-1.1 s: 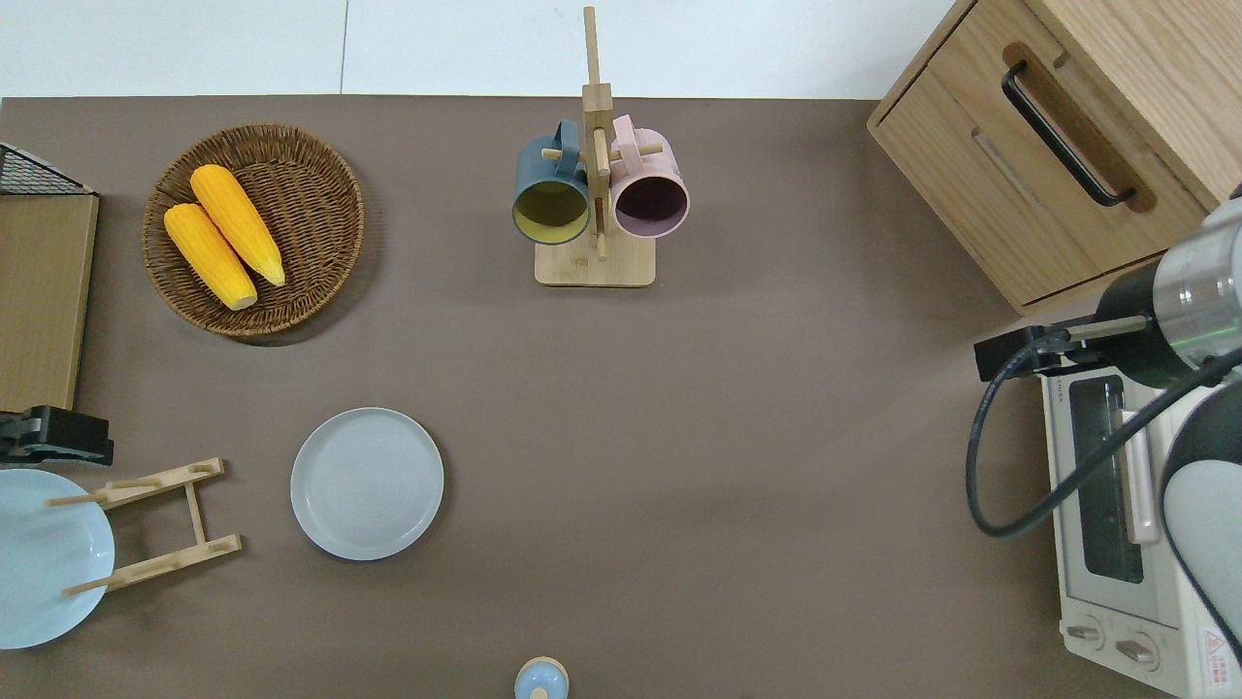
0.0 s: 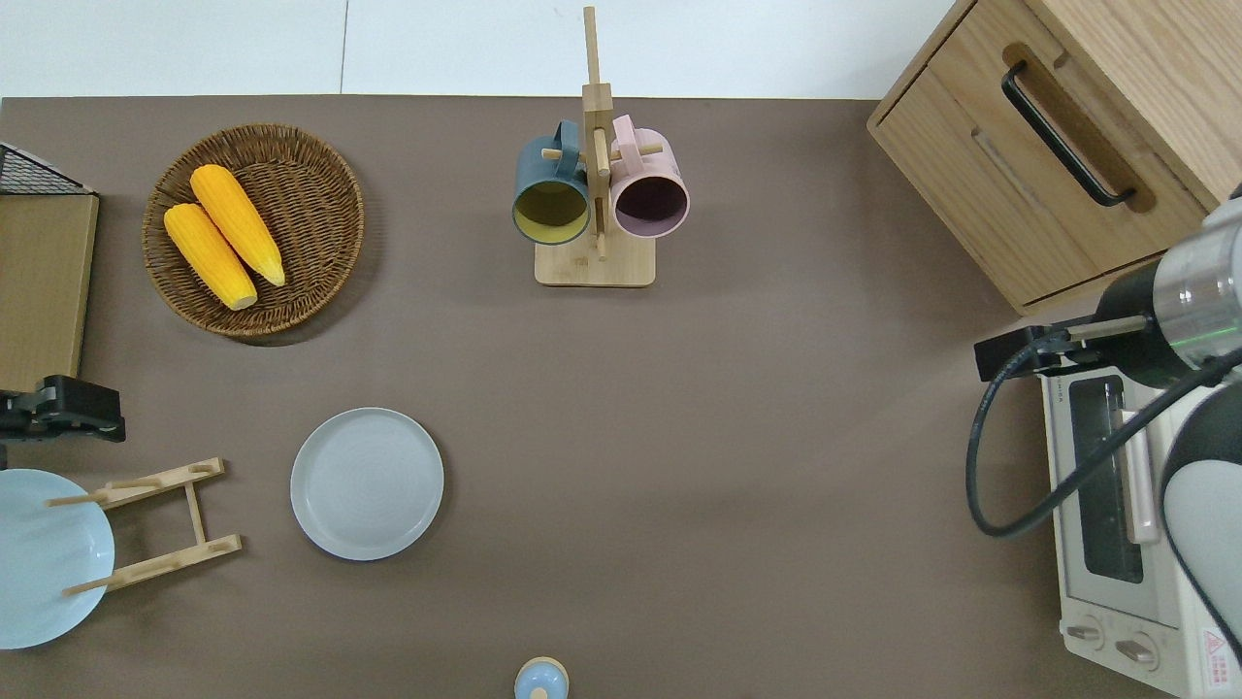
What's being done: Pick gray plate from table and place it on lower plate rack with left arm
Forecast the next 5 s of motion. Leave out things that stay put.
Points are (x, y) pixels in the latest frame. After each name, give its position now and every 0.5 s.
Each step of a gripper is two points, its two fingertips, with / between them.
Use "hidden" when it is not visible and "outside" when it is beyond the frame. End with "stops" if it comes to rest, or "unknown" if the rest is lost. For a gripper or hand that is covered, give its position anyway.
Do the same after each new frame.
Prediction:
gray plate: (367, 483) (367, 483) (367, 483) (367, 483) (367, 483) (368, 482) (334, 473) (292, 463) (244, 467) (189, 493) (135, 519)
left gripper: (124, 431)/(120, 406) (165, 426)/(161, 399) (270, 436)/(268, 415) (296, 455)/(294, 436) (326, 485)/(327, 464) (317, 488)/(324, 466) (278, 476)/(287, 455) (233, 461)/(244, 441) (182, 461)/(193, 441) (122, 484)/(132, 463) (62, 507)/(71, 484)

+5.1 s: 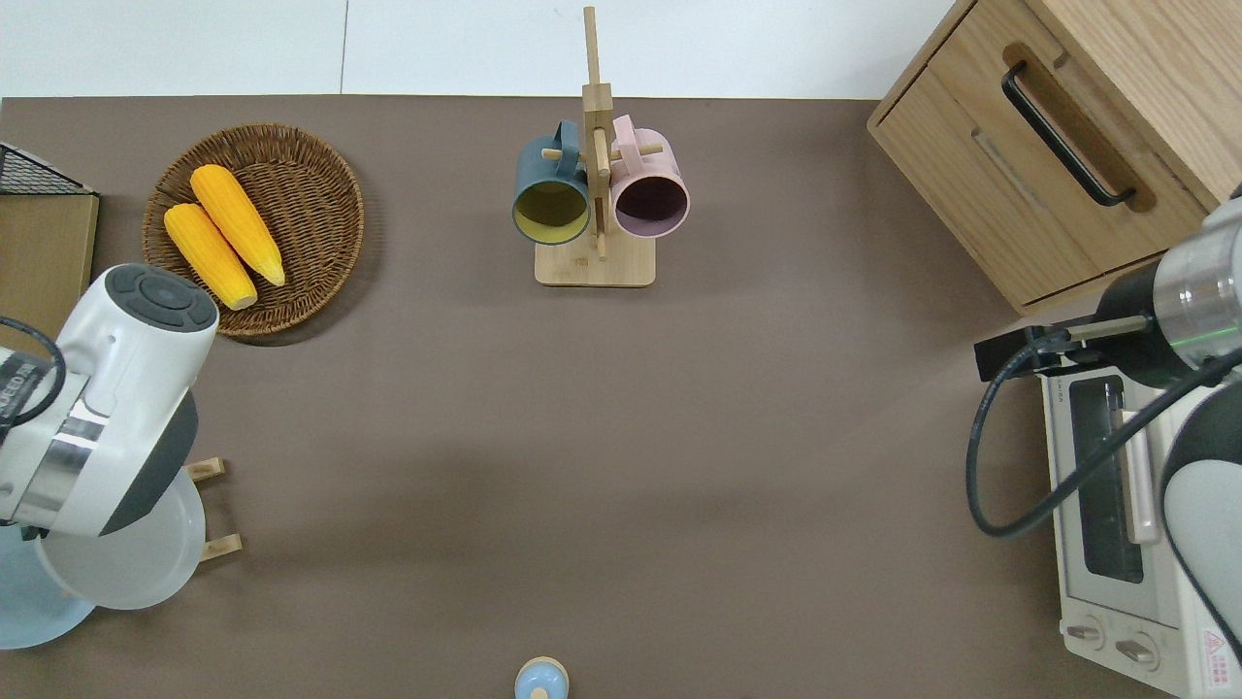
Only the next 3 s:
left gripper: (47, 513)/(54, 489) (43, 518)/(54, 489) (39, 524)/(54, 489) (152, 466)/(169, 437) (237, 418)/(252, 393) (194, 421)/(201, 396) (151, 424)/(150, 399)

